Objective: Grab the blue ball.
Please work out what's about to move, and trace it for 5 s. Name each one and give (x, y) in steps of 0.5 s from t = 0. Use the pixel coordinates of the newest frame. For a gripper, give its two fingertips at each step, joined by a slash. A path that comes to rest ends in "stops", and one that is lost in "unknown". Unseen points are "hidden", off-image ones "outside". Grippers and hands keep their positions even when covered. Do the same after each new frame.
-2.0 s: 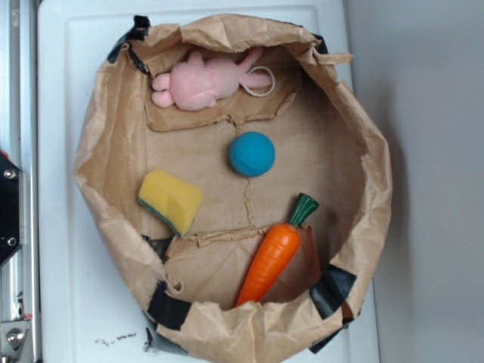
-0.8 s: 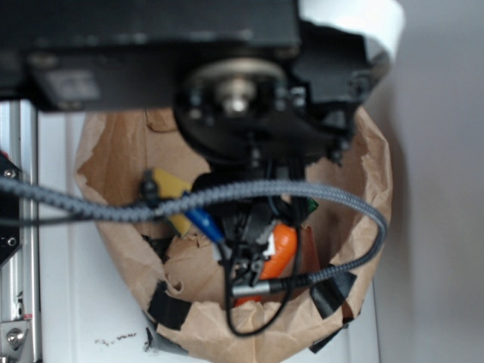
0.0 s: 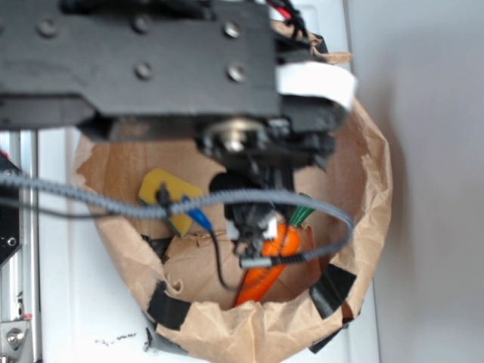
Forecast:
blue ball: hidden hidden hidden hidden hidden hidden hidden (207, 145) (194, 146) stops
robot's right gripper: (258, 136)/(264, 226) (243, 121)/(243, 200) (261, 130)/(257, 200) (262, 134)/(257, 198) (249, 156)/(245, 195) (241, 166)/(239, 190) (241, 140)/(233, 203) (258, 112)/(251, 182) (257, 132)/(251, 188) (248, 161)/(245, 186) (224, 168)/(221, 191)

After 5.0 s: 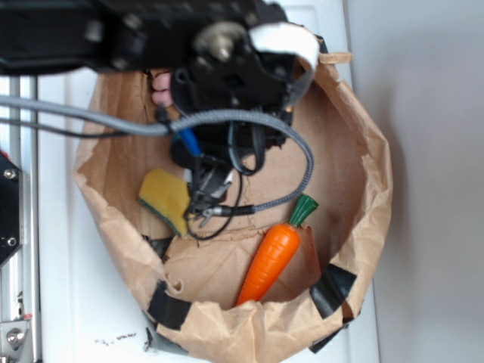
blue ball: (194, 146) (194, 146) (194, 146) (194, 146) (194, 146) (194, 146) (194, 146) (188, 146) (178, 146) (169, 145) (161, 143)
yellow sponge: (171, 201) (171, 201) (171, 201) (171, 201) (171, 201) (171, 201) (171, 201) (165, 202) (155, 204) (145, 205) (138, 206)
robot's right gripper: (224, 168)/(221, 191) (238, 157)/(232, 196) (239, 121)/(235, 194) (195, 120)/(231, 192) (196, 119)/(234, 190) (197, 123)/(236, 189) (207, 122)/(248, 180) (192, 117)/(230, 177) (184, 123)/(219, 181) (160, 138)/(194, 193) (152, 143)/(175, 180)

